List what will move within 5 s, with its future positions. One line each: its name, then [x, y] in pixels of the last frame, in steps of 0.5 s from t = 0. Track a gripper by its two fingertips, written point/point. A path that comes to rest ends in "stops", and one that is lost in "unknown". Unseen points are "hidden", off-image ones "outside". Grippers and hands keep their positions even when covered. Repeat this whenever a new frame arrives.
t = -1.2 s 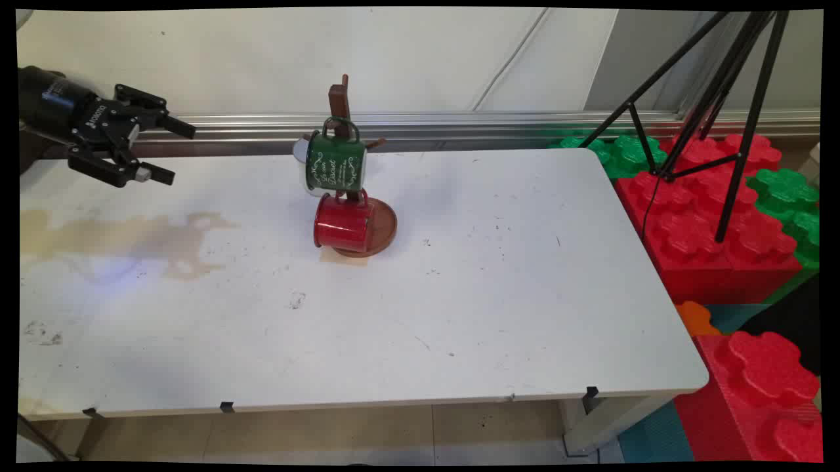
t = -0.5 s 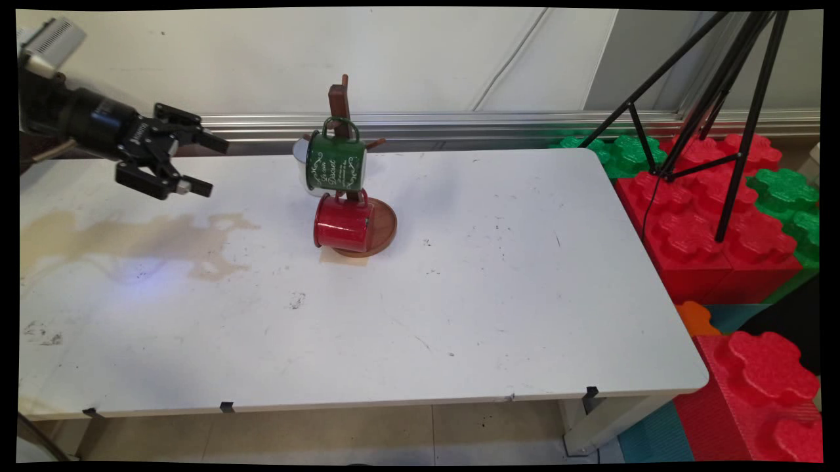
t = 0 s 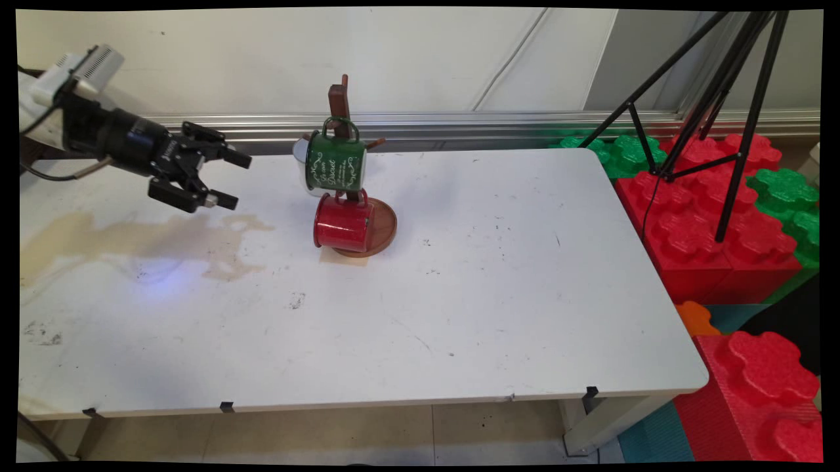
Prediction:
black robot gripper: [249, 163]/[236, 203] [271, 183]/[259, 223] [288, 202]/[277, 240] [302, 212]/[293, 249] [317, 216]/[310, 251] [330, 216]/[324, 248] [338, 217]/[332, 248] [342, 226]/[338, 245] [344, 236]/[343, 242] stops

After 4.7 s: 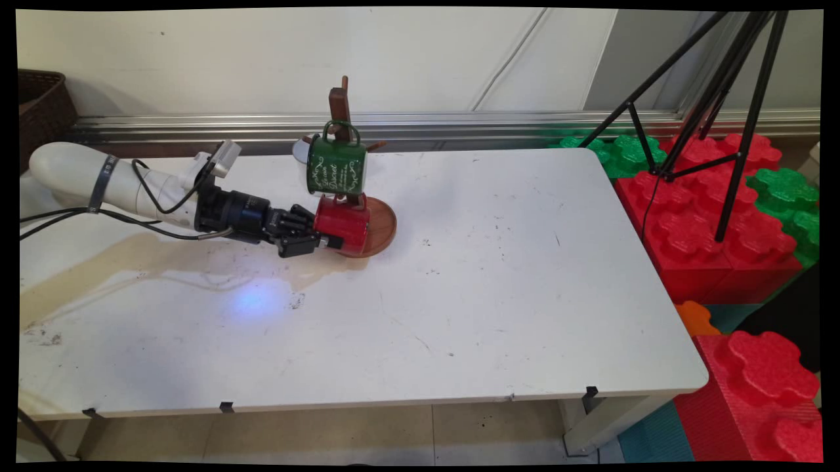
red mug: [341, 226] [338, 227] [335, 229] [318, 238] [288, 237] [260, 232] [234, 228] [214, 229] [204, 232] [198, 237] [200, 246]
black robot gripper: [344, 239]/[343, 244] [339, 243]/[338, 248] [335, 246]/[333, 252] [319, 256]/[316, 263] [287, 257]/[284, 262] [257, 253]/[254, 258] [229, 250]/[226, 255] [207, 251]/[205, 256] [196, 254]/[193, 259] [189, 258]/[186, 263] [190, 267]/[188, 272]

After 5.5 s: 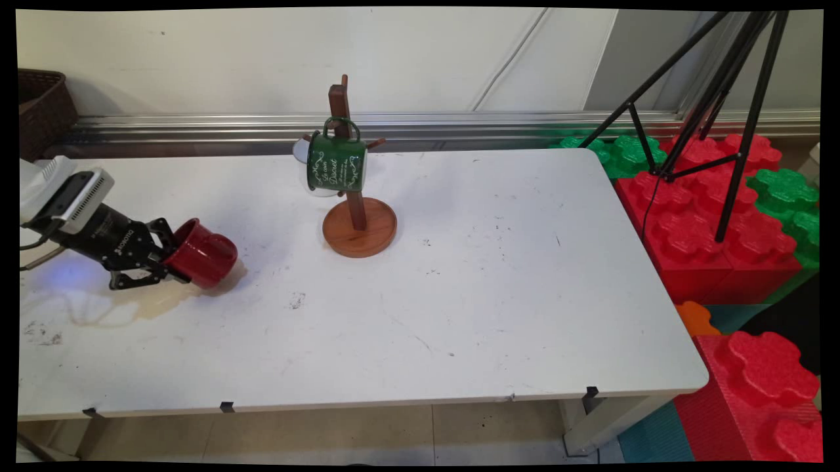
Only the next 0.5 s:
black robot gripper: [192, 275]/[189, 281] [193, 252]/[180, 299]

